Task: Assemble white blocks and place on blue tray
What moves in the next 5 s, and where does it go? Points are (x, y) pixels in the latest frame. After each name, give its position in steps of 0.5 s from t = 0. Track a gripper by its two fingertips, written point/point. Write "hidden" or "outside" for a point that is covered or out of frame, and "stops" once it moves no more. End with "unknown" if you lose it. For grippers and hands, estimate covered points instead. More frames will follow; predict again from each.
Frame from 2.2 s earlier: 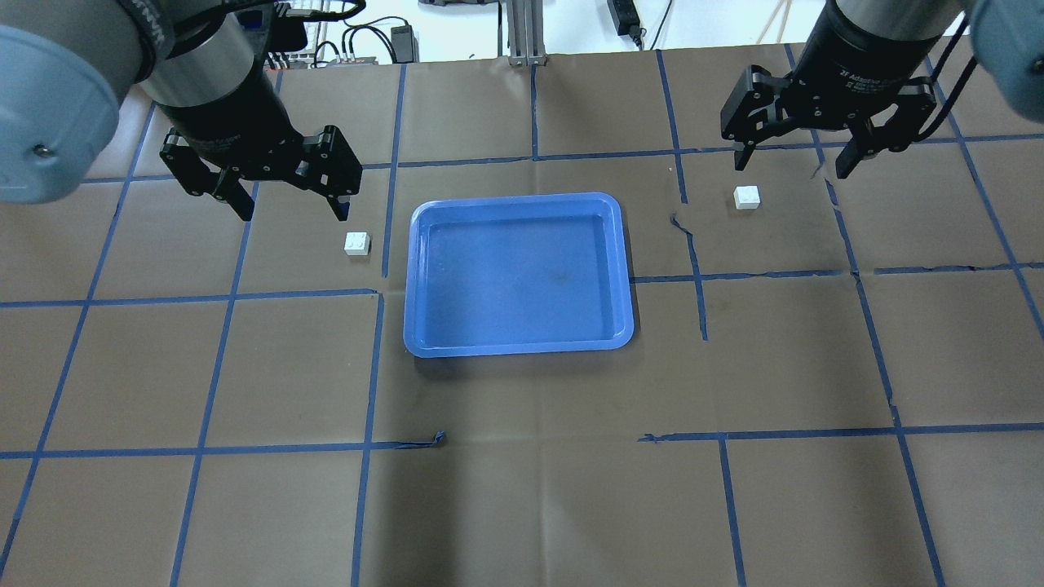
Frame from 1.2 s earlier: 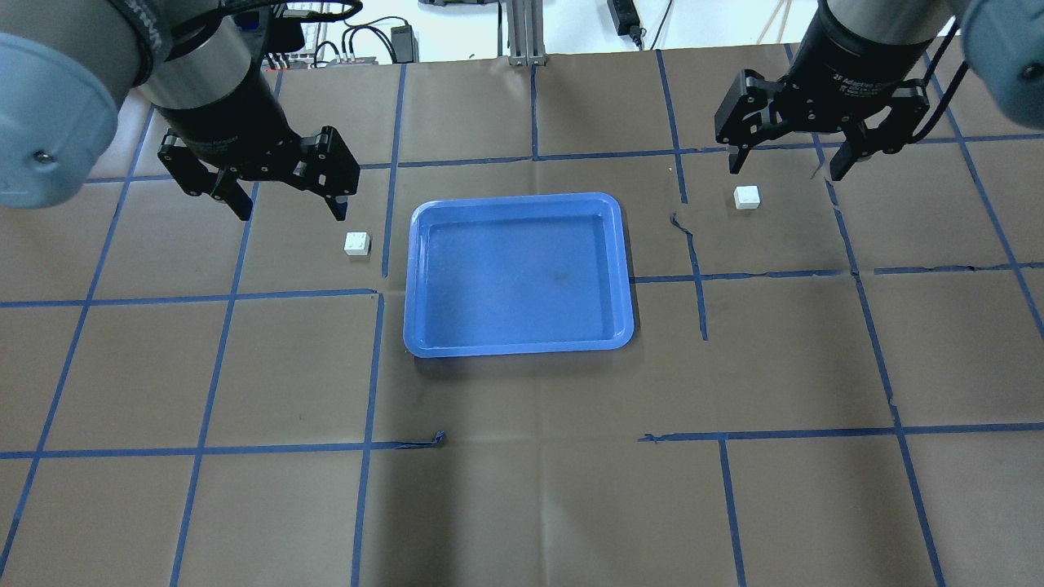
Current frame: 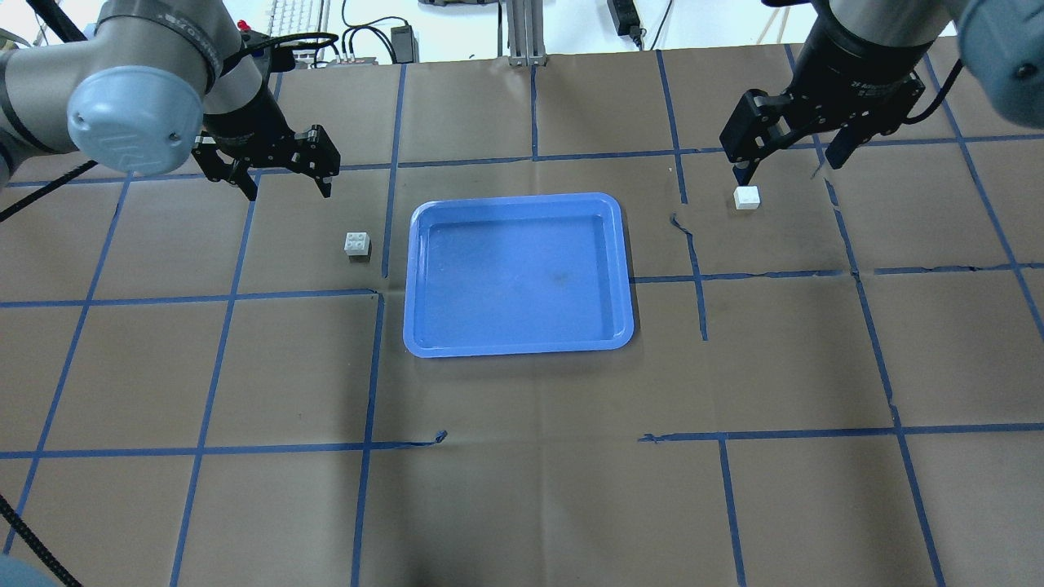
white block: (357, 245) (357, 245) (357, 245) (354, 242) (359, 230) (420, 230) (459, 256) (491, 283) (499, 287) hidden hidden
white block: (747, 197) (747, 197) (747, 197) (747, 197) (747, 197) (747, 197) (747, 197) (747, 197) (747, 197) (748, 194) (719, 195)
robot's left gripper: (257, 195)/(326, 192) (302, 207)/(360, 206) (323, 237)/(375, 236) (336, 248)/(377, 246) (352, 236)/(373, 236) (412, 230)/(429, 241) (468, 260)/(472, 279) (496, 279)/(496, 299) (504, 283)/(503, 303) (506, 263)/(506, 309) (475, 236)/(478, 291)
robot's right gripper: (741, 178)/(826, 164) (753, 191)/(812, 149) (792, 185)/(806, 125) (831, 151)/(811, 93) (804, 155)/(786, 105) (788, 181)/(773, 136) (770, 206)/(759, 162) (756, 226)/(747, 180) (750, 218)/(745, 189) (752, 200)/(749, 182) (751, 181)/(748, 162)

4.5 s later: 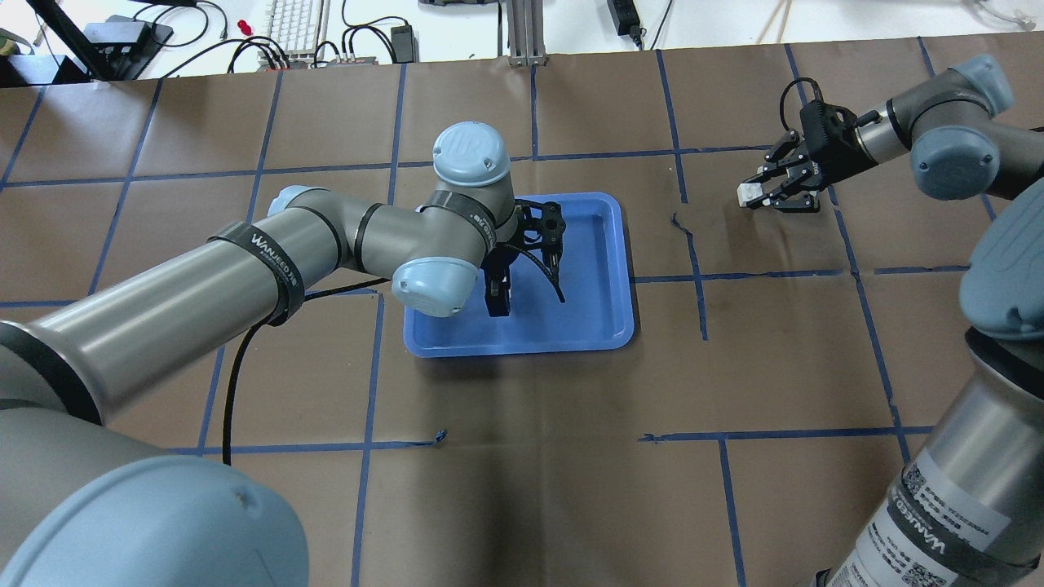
white block: (750, 194) (722, 195) (693, 196) (643, 219) (591, 244) (539, 269) (528, 285) stops
robot's left gripper: (507, 266)/(506, 309) (481, 238)/(483, 293) (405, 225)/(428, 280) (330, 201)/(396, 231) (259, 182)/(341, 184) (249, 194)/(335, 187) (240, 193)/(327, 185) stops
robot's right gripper: (751, 203)/(748, 185) (753, 180)/(750, 161) (698, 204)/(694, 185) (613, 228)/(611, 208) (549, 253)/(549, 233) (530, 280)/(532, 261) (526, 296)/(528, 276) stops

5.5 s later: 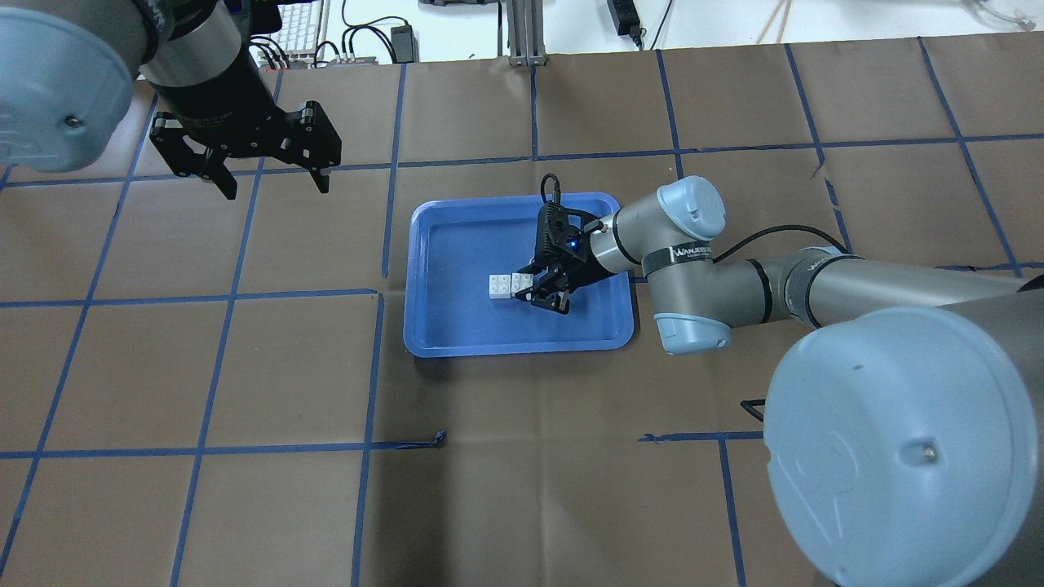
robot's right gripper: (520, 295)/(522, 276) (519, 293)/(521, 273) (519, 291)/(521, 272) (519, 294)/(521, 275) (517, 296)/(519, 277) (516, 297)/(518, 278) (516, 297)/(518, 278) (516, 301)/(519, 274) (516, 302)/(520, 273) (524, 292)/(538, 244) (560, 273)/(586, 231)

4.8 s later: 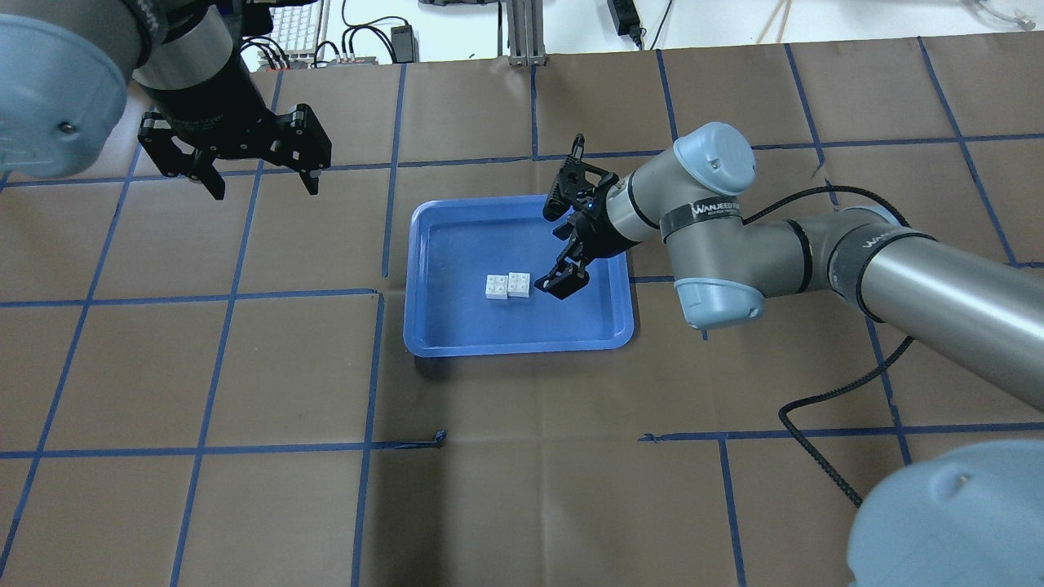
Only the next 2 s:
robot's right gripper: (542, 284)/(561, 238) (590, 251)/(625, 213) (666, 215)/(719, 188) (722, 198)/(802, 192) (727, 198)/(815, 202)

